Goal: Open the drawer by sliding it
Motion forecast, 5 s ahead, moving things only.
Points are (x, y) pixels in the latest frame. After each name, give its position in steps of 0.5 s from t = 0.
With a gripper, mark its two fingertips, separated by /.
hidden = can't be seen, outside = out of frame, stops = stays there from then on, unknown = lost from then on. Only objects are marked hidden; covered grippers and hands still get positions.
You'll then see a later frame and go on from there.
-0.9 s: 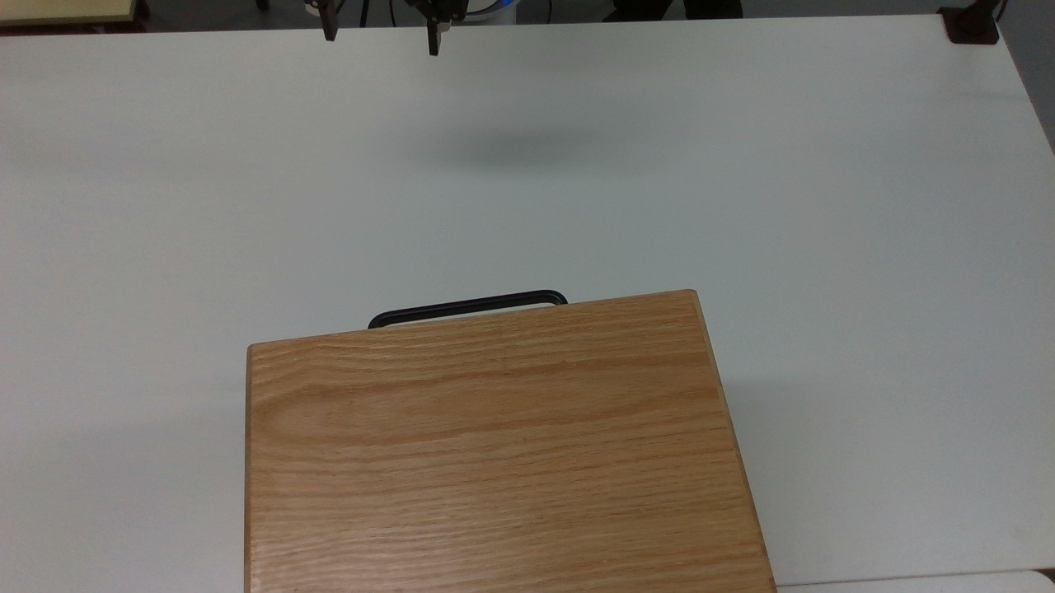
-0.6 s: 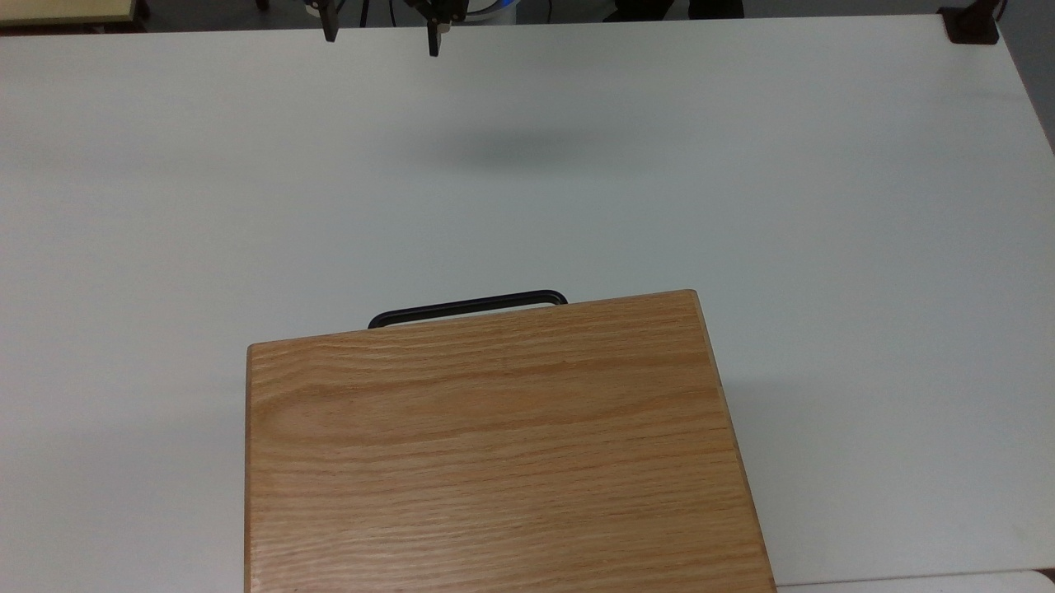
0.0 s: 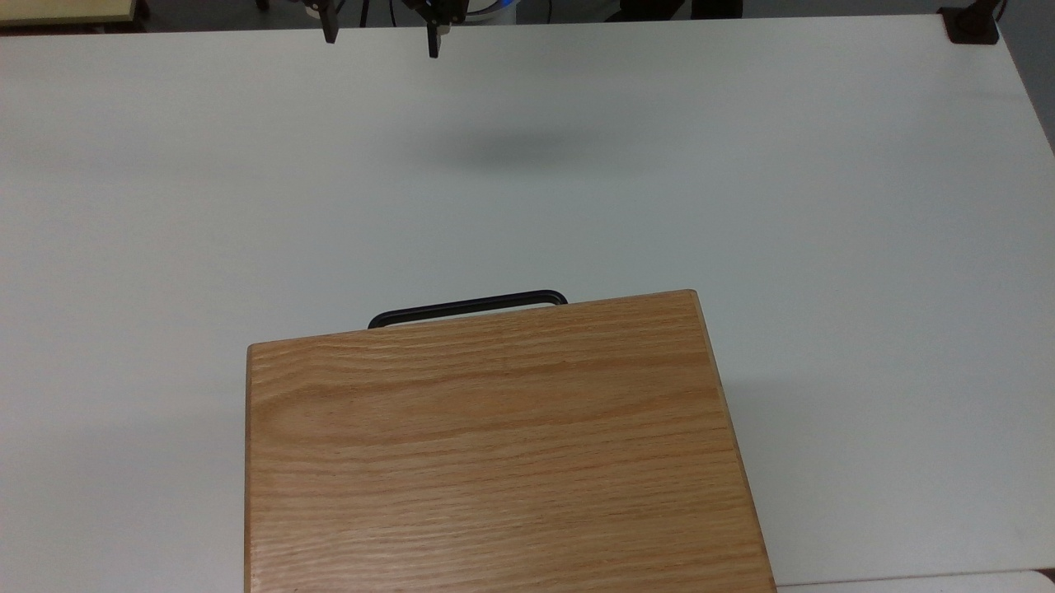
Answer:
wooden drawer with black handle: (490, 458) (490, 458) (490, 458) (490, 458) (490, 458) (490, 458) (489, 453) (483, 404) (476, 340) (468, 282) (463, 243)
gripper: (340, 36)/(433, 49) (353, 45)/(442, 69) (434, 144)/(481, 184) (465, 231)/(472, 246) (453, 280)/(456, 297) (448, 304)/(450, 322) (442, 312)/(442, 320) (440, 268)/(442, 276) (436, 192)/(440, 201) (432, 146)/(437, 155) (426, 109)/(431, 118)

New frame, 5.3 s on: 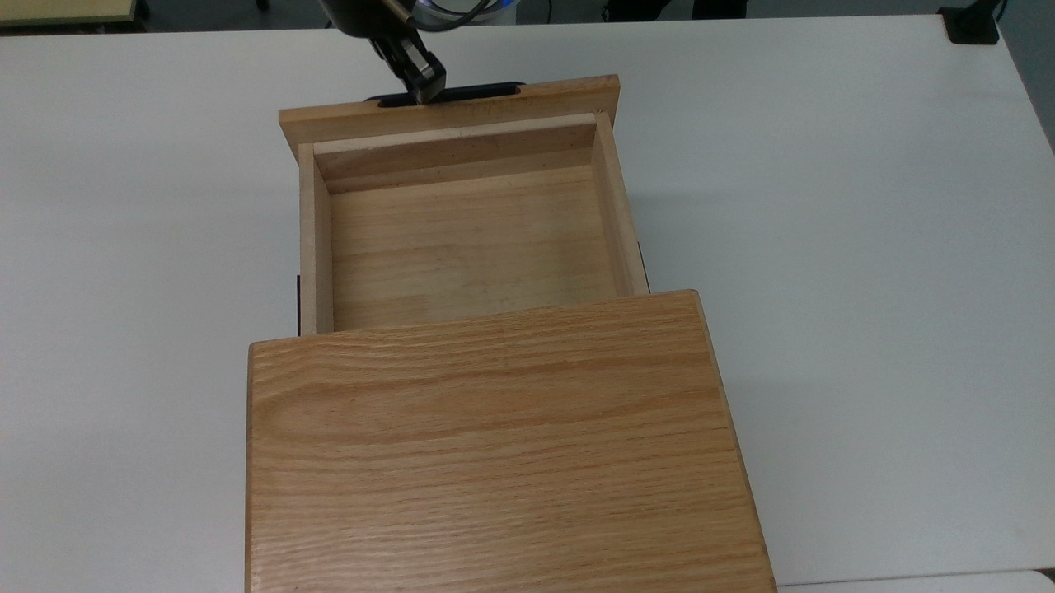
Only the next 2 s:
gripper: (423, 95)/(432, 106) (411, 36)/(457, 79) outside/(438, 34) (328, 11)/(420, 29) (316, 29)/(412, 35)

